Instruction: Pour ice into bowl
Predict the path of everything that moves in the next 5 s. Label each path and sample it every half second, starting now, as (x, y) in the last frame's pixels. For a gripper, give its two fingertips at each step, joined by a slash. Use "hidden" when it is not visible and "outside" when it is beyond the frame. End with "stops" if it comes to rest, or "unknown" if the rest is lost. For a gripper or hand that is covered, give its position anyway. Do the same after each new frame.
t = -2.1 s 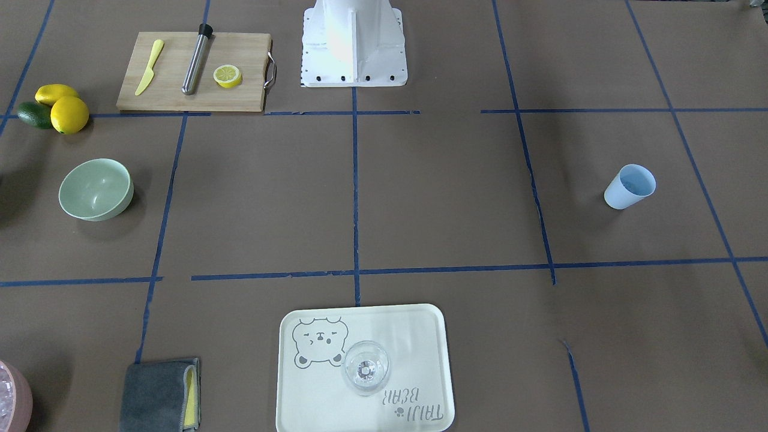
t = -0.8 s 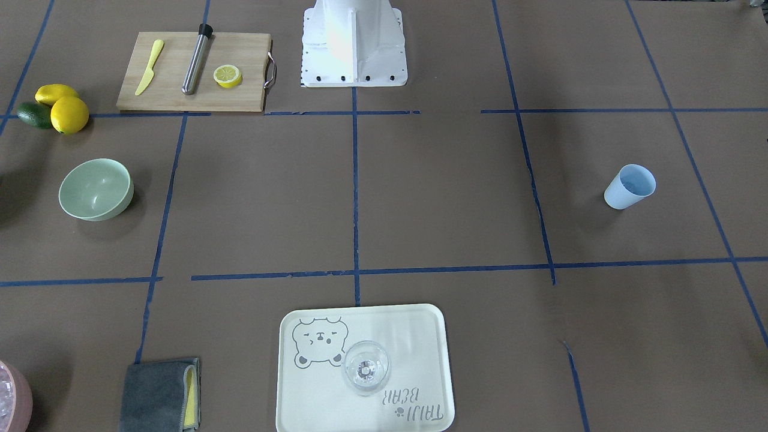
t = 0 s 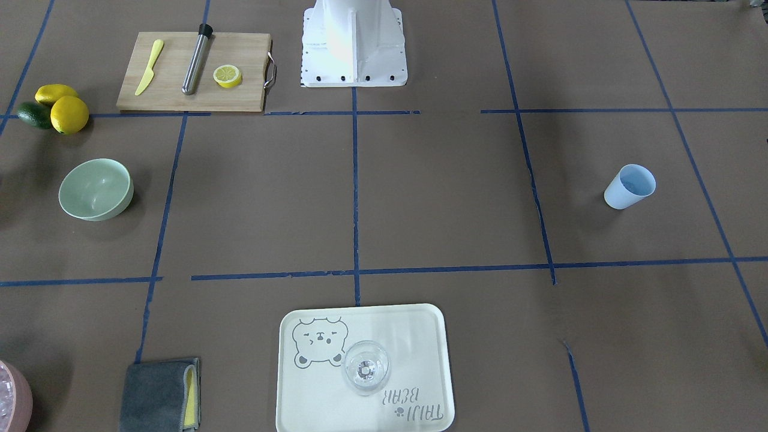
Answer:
green bowl: (96, 190) (96, 190) (96, 190) (96, 190) (141, 186) (188, 183) (252, 182) (333, 183) (391, 192) (403, 195) (404, 194)
robot's right gripper: outside (63, 186)/(18, 194) (81, 188)/(41, 192) (81, 191)/(54, 193) (79, 191)/(77, 192) (127, 194)/(125, 194) (231, 178)/(229, 178) (314, 176)/(313, 176) (370, 197)/(368, 196) (375, 194)/(372, 193) (382, 203)/(353, 201)

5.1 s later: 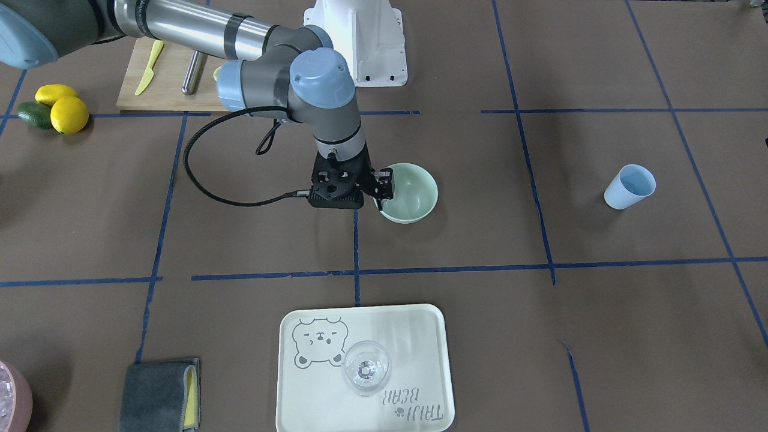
robot's left gripper: outside outside outside outside outside outside outside/(727, 169) (723, 181)/(674, 170) (691, 170)/(648, 164) (677, 169)/(635, 165) (663, 171)/(621, 168)
robot's right gripper: (378, 208)/(345, 206) (280, 223)/(230, 226) (97, 209)/(38, 224) outside outside outside outside stops

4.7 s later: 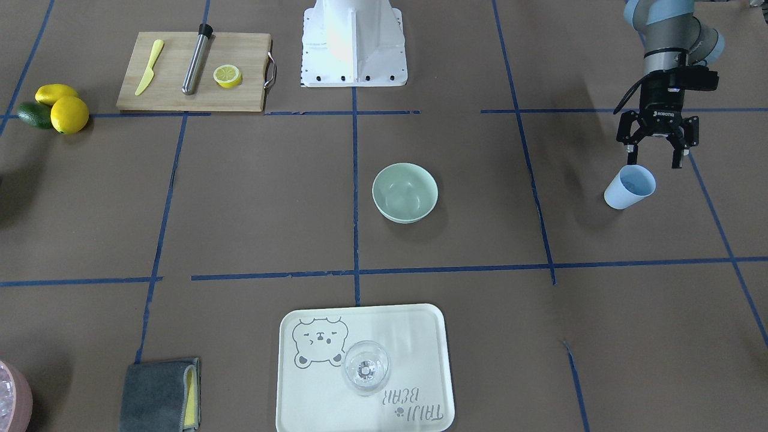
light blue cup: (629, 187) (629, 187) (629, 187) (629, 187) (629, 187) (629, 187) (629, 188) (629, 190) (622, 191) (599, 185) (575, 180)
ice cubes: hidden hidden hidden hidden hidden hidden hidden hidden (620, 192) (597, 188) (575, 183)
robot's left gripper: (674, 169)/(632, 166) (657, 174)/(616, 172) (643, 187)/(603, 185) (644, 190)/(604, 189) (647, 191)/(607, 190) (646, 194)/(606, 194) (648, 203)/(608, 202) (641, 210)/(605, 209) (631, 211)/(603, 209) (617, 210)/(584, 205) (567, 207)/(534, 198)

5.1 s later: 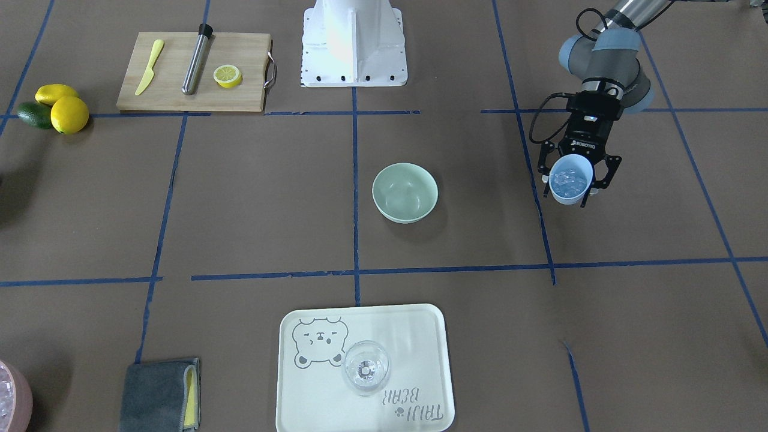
light blue cup: (570, 179) (527, 182) (485, 185) (452, 187) (450, 188) (448, 188) (450, 189) (452, 189) (450, 187) (479, 192) (517, 193)
ice cubes: (570, 182) hidden hidden hidden hidden (401, 198) stops
robot's left gripper: (556, 208)/(523, 199) (522, 223)/(492, 214) (490, 220)/(467, 217) (456, 206)/(446, 207) (441, 203)/(443, 207) (447, 205)/(454, 211) (454, 205)/(466, 212) (452, 203)/(464, 211) (455, 207)/(455, 213) (478, 226)/(460, 221) (533, 222)/(504, 213)

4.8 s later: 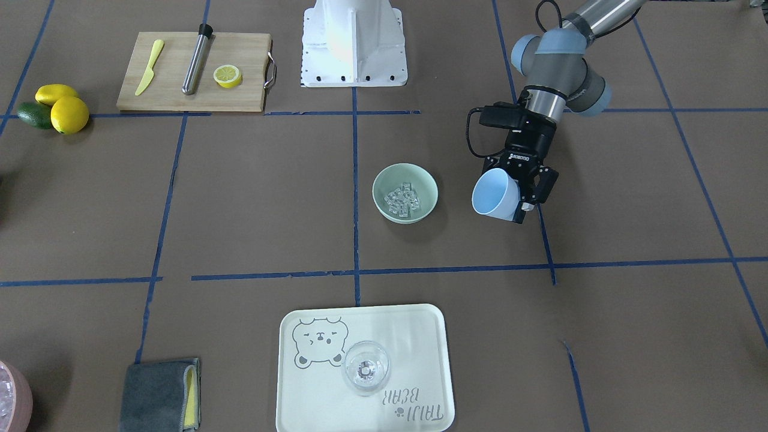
light blue cup: (498, 196) (554, 188) (609, 180) (637, 179) (638, 184) (639, 188) (637, 189) (633, 187) stops
robot's left gripper: (514, 223)/(488, 215) (563, 217)/(529, 208) (621, 202)/(591, 193) (671, 204)/(640, 202) (652, 207)/(622, 205) (645, 210)/(617, 209) (637, 208)/(609, 207) (636, 208)/(609, 207) (639, 206)/(607, 205) (643, 203)/(605, 201) (646, 196)/(607, 192)

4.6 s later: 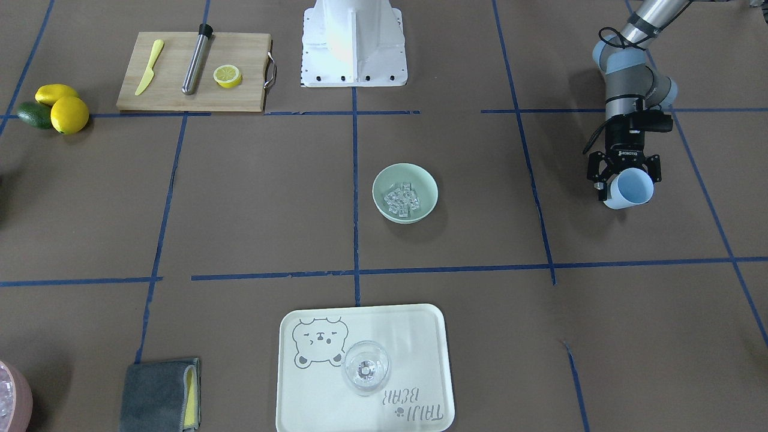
robot's left gripper: (644, 202)/(605, 200) (647, 195)/(607, 190) (656, 185)/(615, 178) (674, 193)/(628, 184) (735, 214)/(677, 206) outside/(759, 222) outside outside outside outside outside
robot's right gripper: outside outside outside outside outside outside outside outside outside (46, 142)/outside (206, 146)/(156, 156)

